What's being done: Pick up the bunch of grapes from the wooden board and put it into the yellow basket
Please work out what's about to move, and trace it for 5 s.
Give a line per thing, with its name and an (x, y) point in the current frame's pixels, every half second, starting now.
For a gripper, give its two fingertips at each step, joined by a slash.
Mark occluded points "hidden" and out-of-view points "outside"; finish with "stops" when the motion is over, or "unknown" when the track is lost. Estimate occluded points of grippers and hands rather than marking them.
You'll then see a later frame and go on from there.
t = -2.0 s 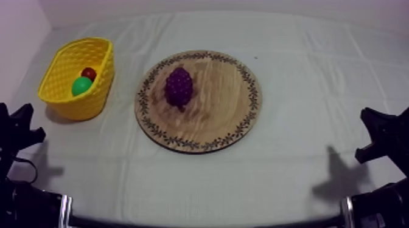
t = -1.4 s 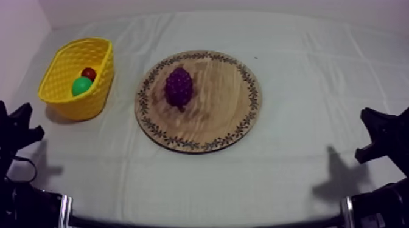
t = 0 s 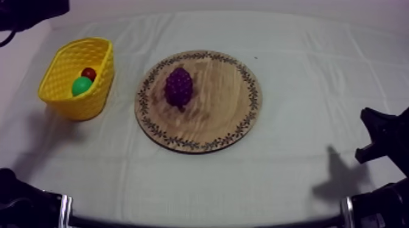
purple bunch of grapes: (179, 88) (179, 88) (179, 88) (179, 88) (179, 88) (179, 88) (179, 88) (179, 88) (179, 88) (181, 89) (173, 80)
robot's left gripper: (70, 12)/(70, 12) (124, 17)/(124, 17) (158, 24)/(158, 24) (134, 39)/(174, 36) (129, 51)/(176, 48) (143, 75)/(186, 74) (159, 84)/(200, 83) (164, 84)/(204, 86) (163, 84)/(202, 86) (170, 87)/(197, 91) (163, 72)/(190, 74)

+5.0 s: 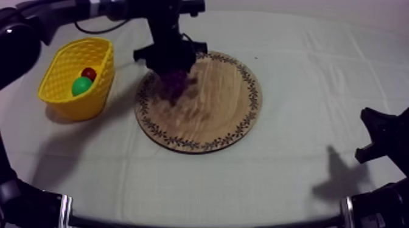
purple bunch of grapes: (173, 80) (124, 46) (61, 33) (66, 58) (68, 64) (68, 66) (86, 76) stops
green round fruit: (82, 87) (82, 87) (82, 87) (82, 87) (82, 87) (82, 87) (70, 98) stops
small red fruit: (89, 75) (89, 75) (89, 75) (89, 75) (89, 75) (89, 75) (79, 71) stops
robot's left gripper: (163, 72)/(190, 74) (118, 46)/(146, 48) (59, 28)/(86, 28) (63, 59)/(88, 59) (66, 64)/(89, 64) (64, 64)/(91, 64) (57, 55)/(92, 52) (51, 36)/(56, 35) (26, 62)/(26, 62) (30, 98)/(30, 98) (35, 107)/(35, 107)

